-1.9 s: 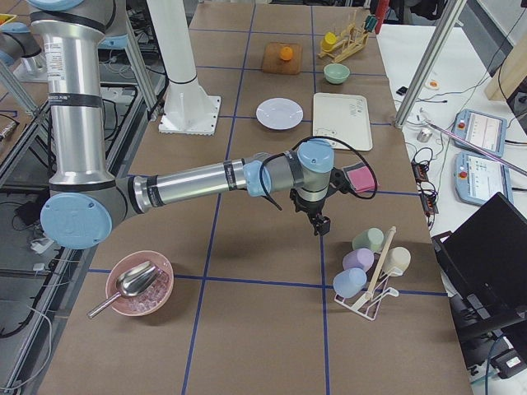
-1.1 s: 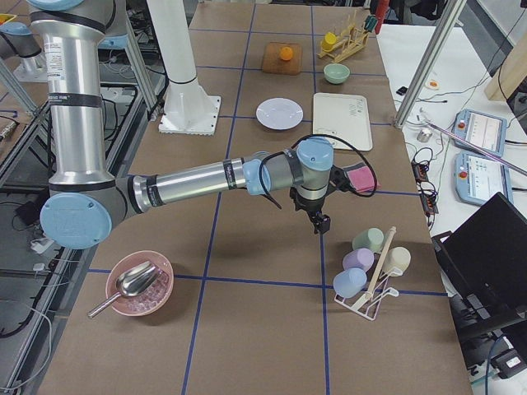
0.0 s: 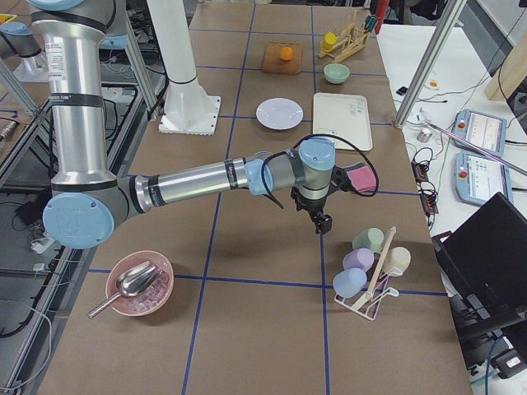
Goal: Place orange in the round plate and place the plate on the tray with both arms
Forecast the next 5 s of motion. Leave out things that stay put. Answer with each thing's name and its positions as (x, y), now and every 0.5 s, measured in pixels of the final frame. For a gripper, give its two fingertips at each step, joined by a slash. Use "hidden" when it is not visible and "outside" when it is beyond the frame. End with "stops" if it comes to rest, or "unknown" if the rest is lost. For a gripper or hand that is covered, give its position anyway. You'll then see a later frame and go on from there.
orange: (286, 53) (286, 53) (286, 53) (286, 53) (286, 53) (286, 53) (286, 53) (286, 53) (286, 56) (286, 59) (285, 70)
robot's left gripper: outside/(302, 4) outside/(302, 3) outside/(303, 4) (306, 17)/(297, 21) (297, 39)/(288, 44) (295, 48)/(286, 54) (294, 49)/(286, 56) (293, 51)/(285, 58) (292, 54)/(284, 61) (290, 58)/(283, 63) (294, 67)/(290, 72)

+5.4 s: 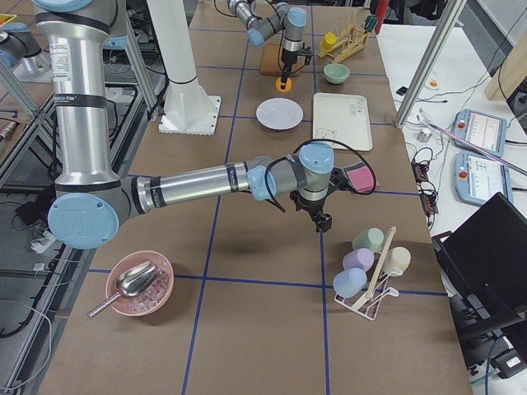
orange: (283, 85) (280, 103) (278, 115) stops
robot's left gripper: (286, 85)/(284, 91) (281, 109)/(278, 116) (282, 113)/(279, 122) (285, 97)/(282, 105) (295, 58)/(289, 65) (310, 31)/(301, 37) (315, 23)/(306, 30) stops
robot's right gripper: (299, 210)/(318, 229) (299, 210)/(317, 229) (298, 210)/(317, 229) (300, 204)/(319, 222) (290, 171)/(304, 189) (281, 141)/(287, 159) (279, 108)/(274, 128) (274, 116)/(267, 134) (275, 115)/(268, 133) (276, 115)/(270, 131) (277, 117)/(273, 127)

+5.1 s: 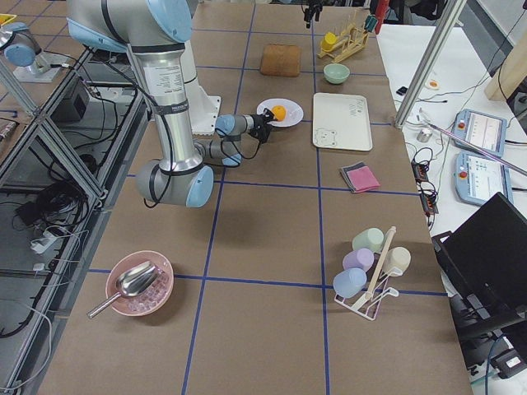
orange: (278, 113) (290, 104) (302, 96) (326, 101) (344, 106) (345, 111) (346, 115) stops
round white plate: (280, 113) (287, 104) (295, 95) (320, 99) (338, 104) (340, 109) (341, 113) stops
robot's right gripper: (277, 119)/(275, 125) (277, 118)/(277, 119) (289, 106)/(288, 107) (315, 107)/(314, 108) (330, 113)/(329, 114) (331, 119)/(331, 120) (332, 118)/(330, 121) (332, 109)/(324, 123) (322, 101)/(314, 115) (303, 99)/(297, 115) (306, 112)/(305, 134)

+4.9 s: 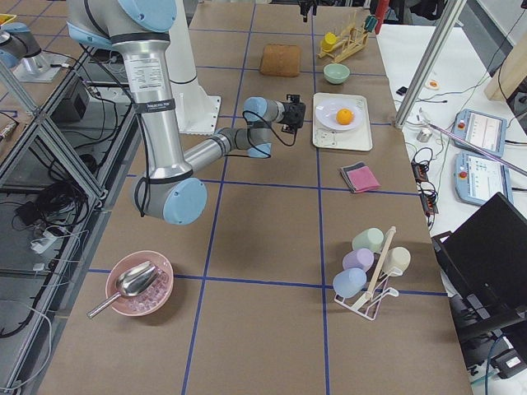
robot's left gripper: (315, 19)/(306, 25) (316, 17)/(307, 23) (318, 10)/(309, 17) (319, 1)/(309, 8) outside/(304, 5) stops
robot's right gripper: (302, 105)/(299, 126) (315, 133)/(319, 155) (316, 168)/(326, 189) (312, 206)/(328, 226) (297, 214)/(312, 237) (292, 216)/(306, 239) (296, 209)/(306, 234) (298, 205)/(305, 231) (300, 206)/(303, 232) (298, 209)/(302, 234) (295, 212)/(301, 236)

